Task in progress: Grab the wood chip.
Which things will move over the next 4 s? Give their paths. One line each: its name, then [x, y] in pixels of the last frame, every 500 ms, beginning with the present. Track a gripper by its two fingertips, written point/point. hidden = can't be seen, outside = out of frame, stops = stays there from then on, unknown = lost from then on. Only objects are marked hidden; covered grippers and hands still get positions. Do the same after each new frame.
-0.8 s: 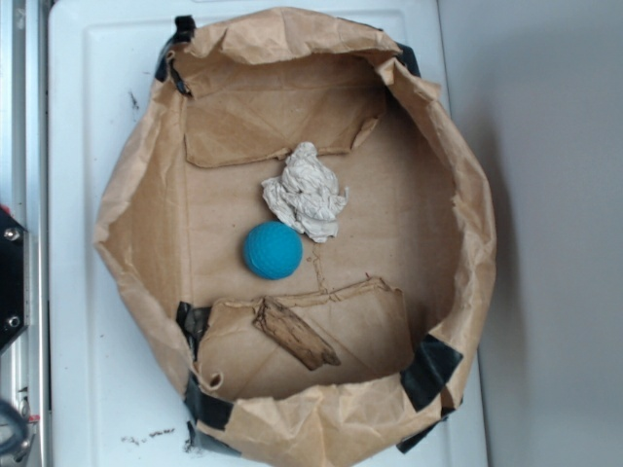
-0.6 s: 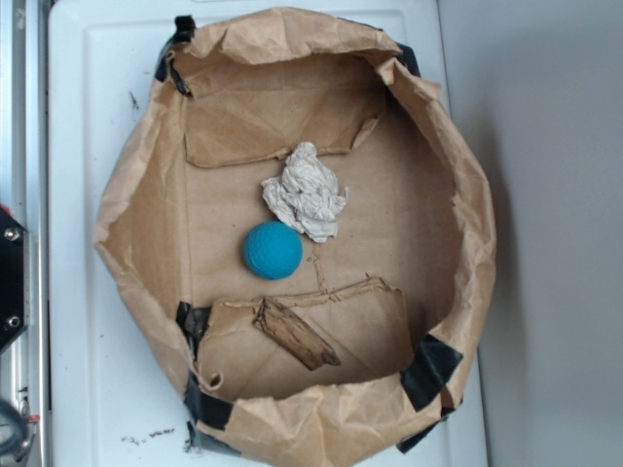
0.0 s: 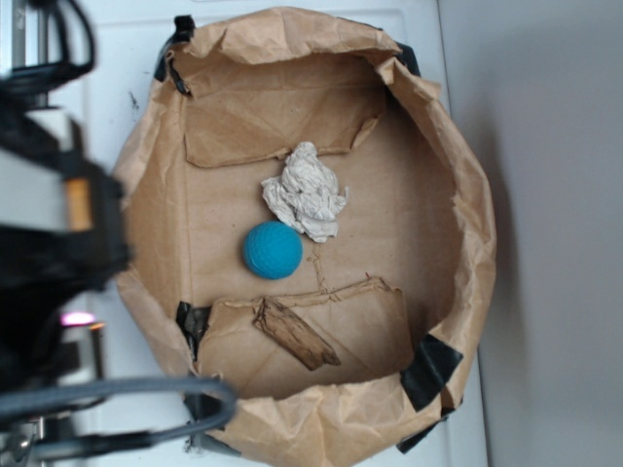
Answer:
black robot gripper: [102, 180]/[102, 268] [288, 160]/[273, 242] [316, 131]/[302, 214] [349, 183]/[318, 245] [340, 271]/[303, 327] [325, 313]/[294, 354] [306, 323]/[288, 345] [304, 305]/[287, 328] [297, 254]/[279, 278]

